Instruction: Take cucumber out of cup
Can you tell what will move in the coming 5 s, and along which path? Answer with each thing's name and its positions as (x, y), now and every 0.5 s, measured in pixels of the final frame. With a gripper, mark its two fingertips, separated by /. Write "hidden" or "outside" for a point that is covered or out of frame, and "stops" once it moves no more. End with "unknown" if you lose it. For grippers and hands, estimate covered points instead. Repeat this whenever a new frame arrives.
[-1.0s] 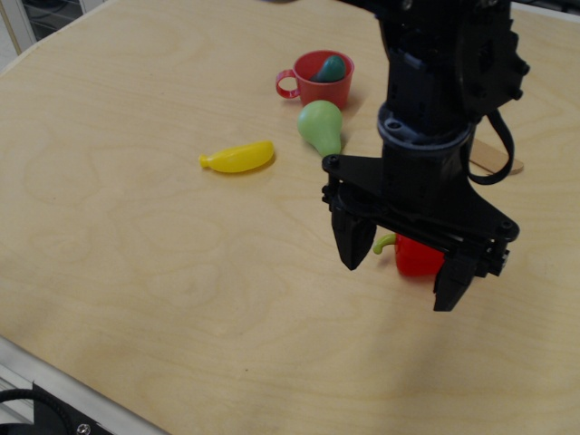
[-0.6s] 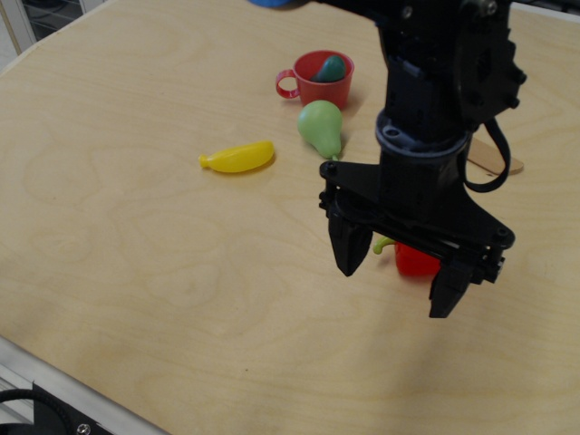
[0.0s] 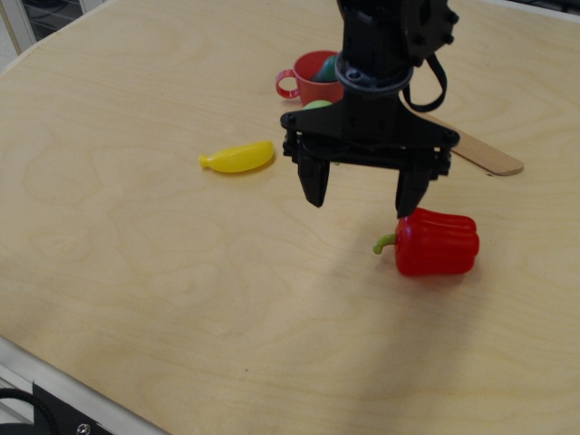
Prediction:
teal toy cucumber: (328, 73) (328, 73) (328, 73) (328, 73) (328, 73) (329, 69) (324, 67) (334, 73) (344, 78) (321, 165) (312, 240)
black robot gripper: (318, 207)/(402, 217) (313, 126)/(386, 125) (291, 77)/(356, 71) (297, 77)/(358, 73) (304, 75)/(363, 72) (321, 72)/(355, 70) (319, 72)/(348, 70) (330, 77)/(362, 74) (341, 83)/(375, 79) (315, 172)/(352, 169) (303, 250)/(343, 249)

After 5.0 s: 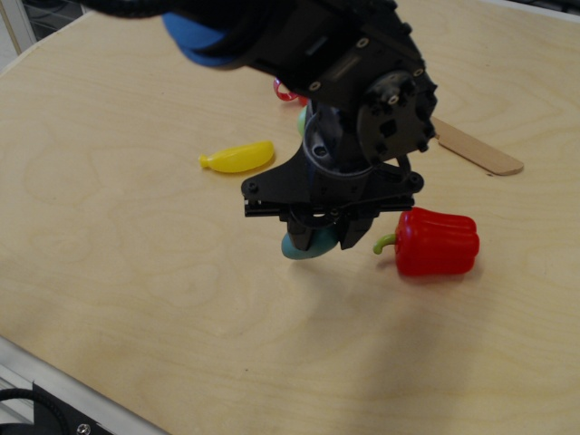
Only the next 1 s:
teal toy cucumber: (312, 240) (352, 298) (359, 342)
black robot gripper: (303, 250)/(343, 249) (343, 308)/(383, 308) (353, 349)/(375, 350)

